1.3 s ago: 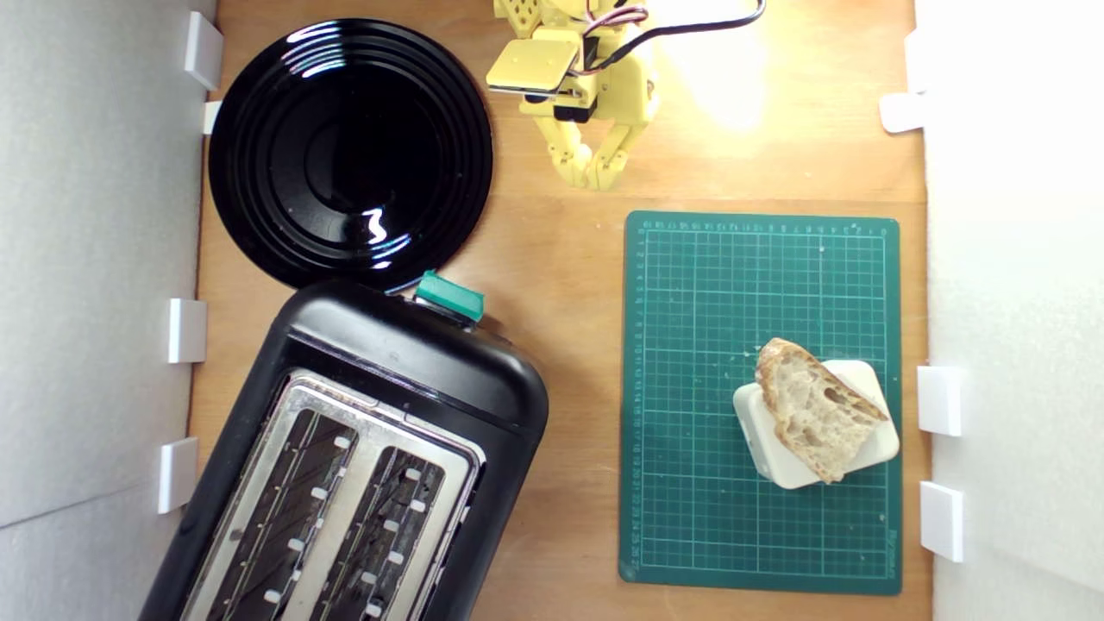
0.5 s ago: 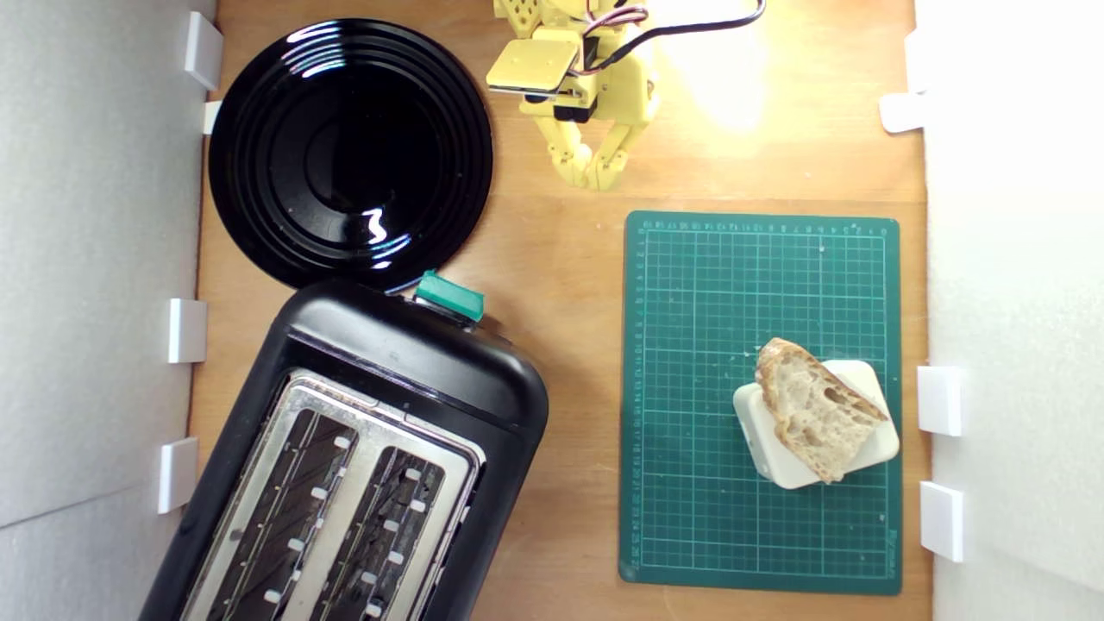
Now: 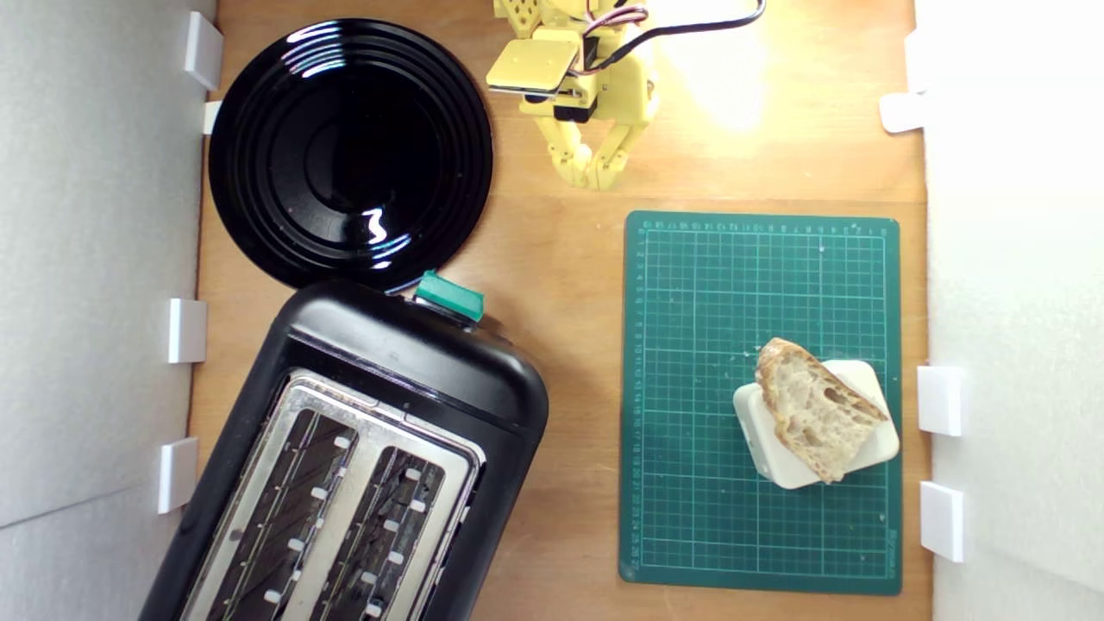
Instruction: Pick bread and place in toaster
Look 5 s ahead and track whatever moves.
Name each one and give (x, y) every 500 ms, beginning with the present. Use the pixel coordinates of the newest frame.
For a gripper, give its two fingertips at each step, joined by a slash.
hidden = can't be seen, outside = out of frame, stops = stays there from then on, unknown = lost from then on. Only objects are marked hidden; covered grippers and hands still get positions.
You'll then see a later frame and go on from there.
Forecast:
yellow gripper: (585, 185)/(597, 186) (585, 185)/(597, 186) (585, 185)/(597, 186) (585, 185)/(597, 186) (594, 187)/(606, 188) (603, 189)/(616, 191) (624, 212)/(636, 214) (653, 249)/(665, 252) (681, 286)/(693, 290) (707, 288)/(719, 291) (721, 291)/(735, 297)

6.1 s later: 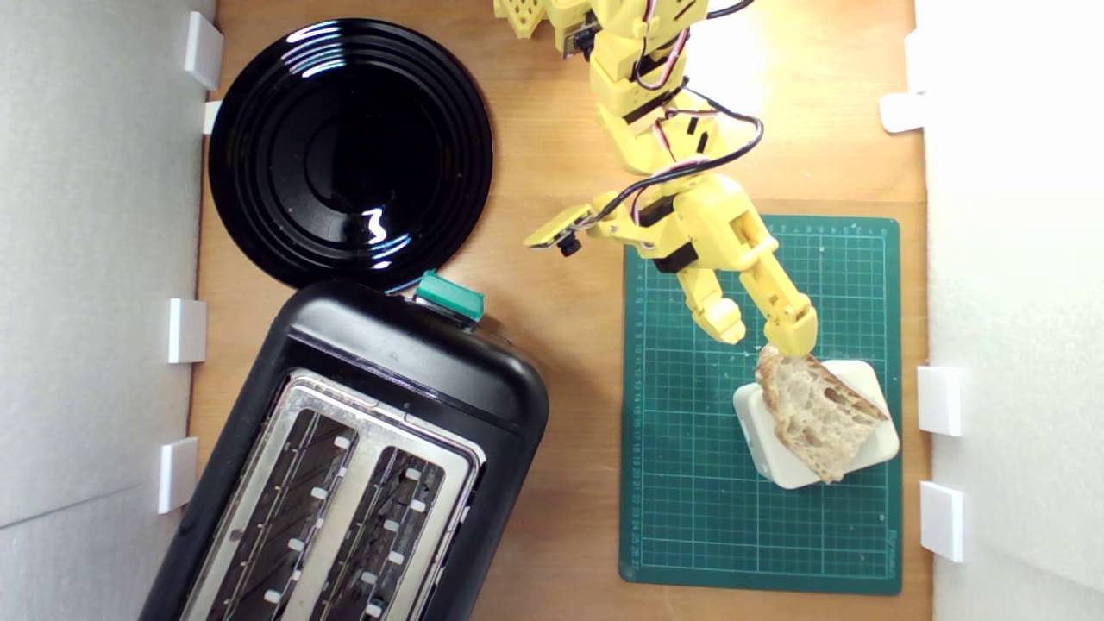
slice of bread: (818, 409) (818, 409) (818, 409) (818, 409) (823, 416) (819, 419) (808, 444) (796, 468) (781, 487) (751, 481) (722, 474)
yellow gripper: (735, 338)/(800, 352) (754, 354)/(819, 367) (764, 364)/(831, 379) (768, 367)/(837, 383) (778, 366)/(819, 381) (778, 369)/(823, 385) (768, 385)/(816, 403) (758, 401)/(809, 422) (743, 411)/(800, 433) (708, 399)/(779, 416) (672, 386)/(758, 398)

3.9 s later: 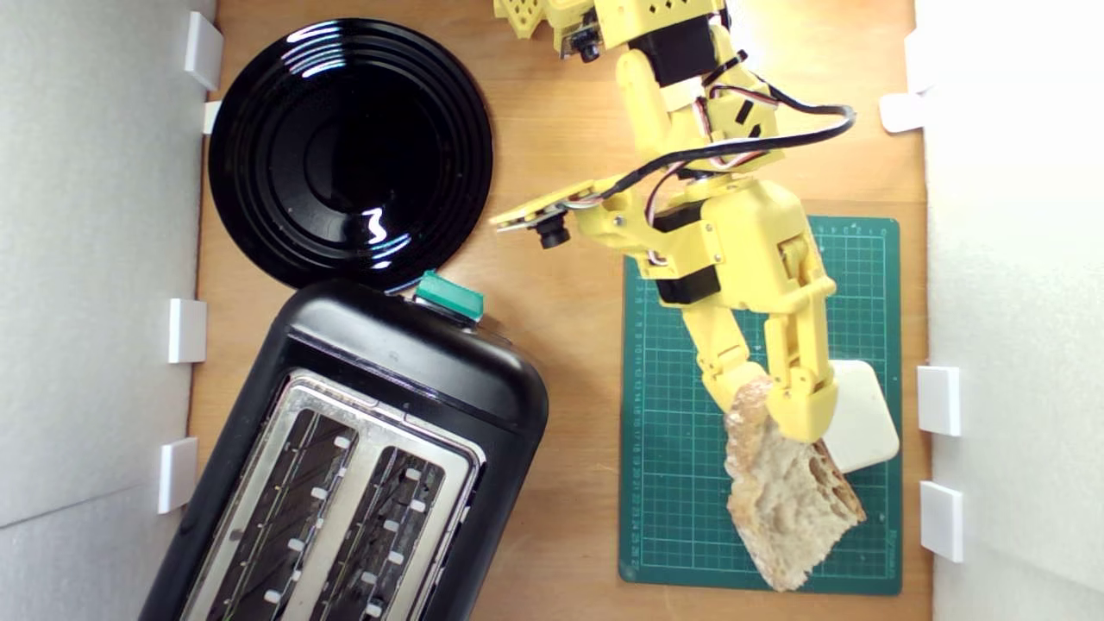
slice of bread: (787, 488) (757, 482) (728, 476) (699, 469) (551, 448) (409, 418) (310, 371) (267, 390) (246, 424) (226, 459) (254, 471)
yellow gripper: (750, 414)/(804, 436) (715, 401)/(783, 419) (679, 389)/(762, 402) (643, 376)/(742, 385) (510, 347)/(609, 367) (384, 312)/(480, 344) (302, 275)/(386, 316) (261, 299)/(340, 344) (238, 335)/(315, 381) (216, 371)/(290, 417) (247, 398)/(310, 436)

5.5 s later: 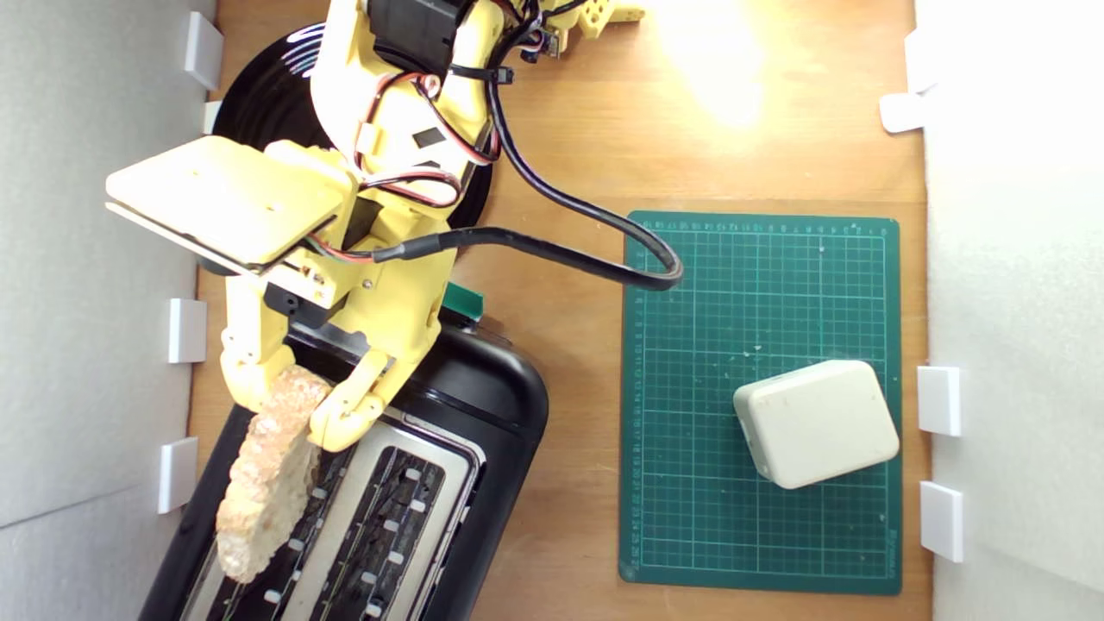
slice of bread: (273, 476) (293, 493) (279, 514) (285, 521) (293, 511) stops
yellow gripper: (262, 407)/(323, 445) (281, 430)/(340, 466) (267, 452)/(326, 488) (247, 464)/(321, 505) (240, 433)/(332, 480) (250, 385)/(355, 445) (387, 345)/(478, 387) (496, 308)/(573, 330) (536, 263)/(608, 282) (576, 218)/(643, 235) (592, 201)/(643, 212)

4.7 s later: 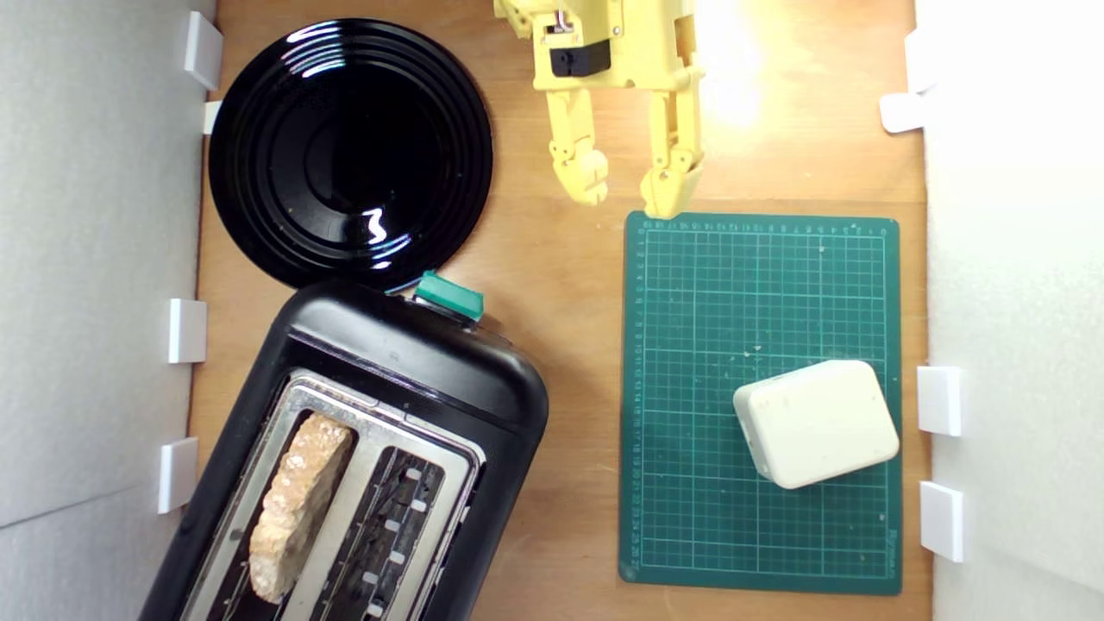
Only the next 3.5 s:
yellow gripper: (592, 200)/(657, 216) (592, 201)/(633, 210) (592, 202)/(609, 205) (575, 202)/(587, 205) stops

